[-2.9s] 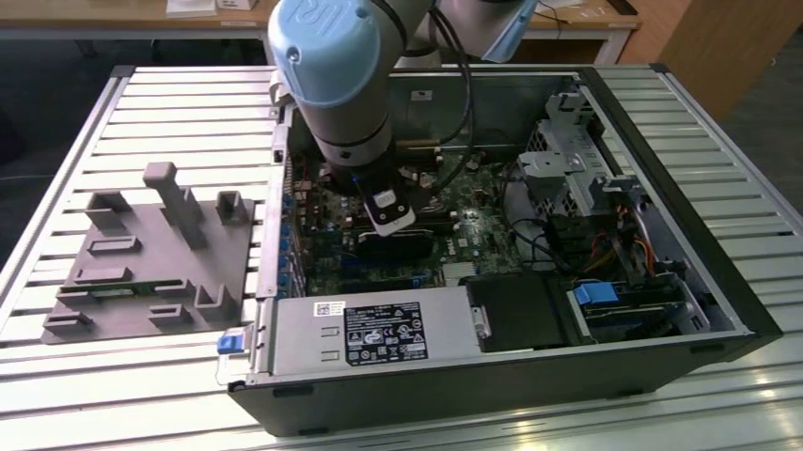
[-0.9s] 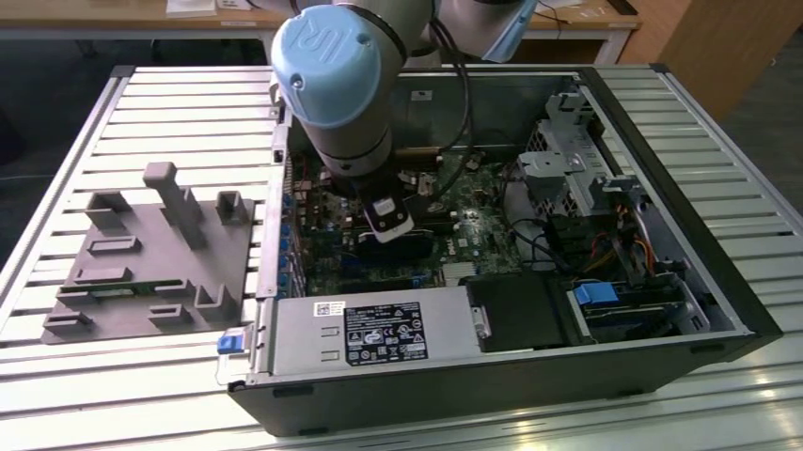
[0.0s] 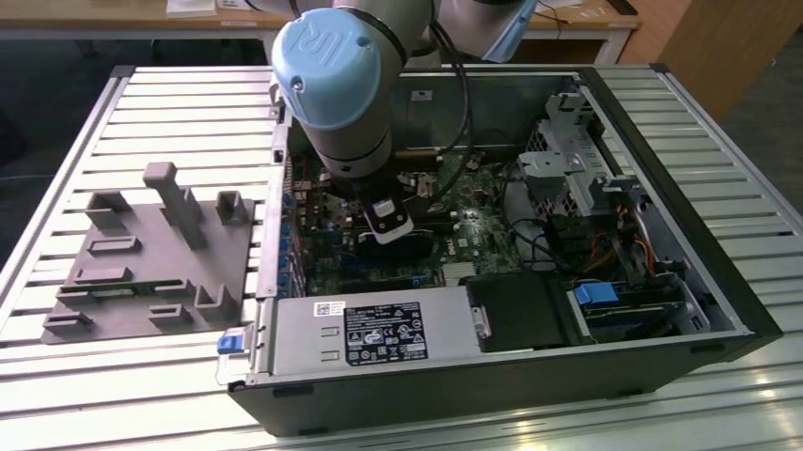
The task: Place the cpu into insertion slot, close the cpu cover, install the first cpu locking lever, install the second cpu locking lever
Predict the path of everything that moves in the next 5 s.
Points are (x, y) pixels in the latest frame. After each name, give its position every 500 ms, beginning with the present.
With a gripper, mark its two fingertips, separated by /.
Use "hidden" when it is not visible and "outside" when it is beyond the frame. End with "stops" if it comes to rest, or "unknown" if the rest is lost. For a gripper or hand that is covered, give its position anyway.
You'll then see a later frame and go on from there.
gripper: (379, 210)/(378, 210) (379, 210)/(378, 210) (379, 206)/(378, 206) (379, 198)/(379, 198) (383, 200)/(383, 200) (389, 205)/(388, 205) (394, 206)/(393, 206) (398, 203)/(398, 203) (401, 204)/(401, 204) stops

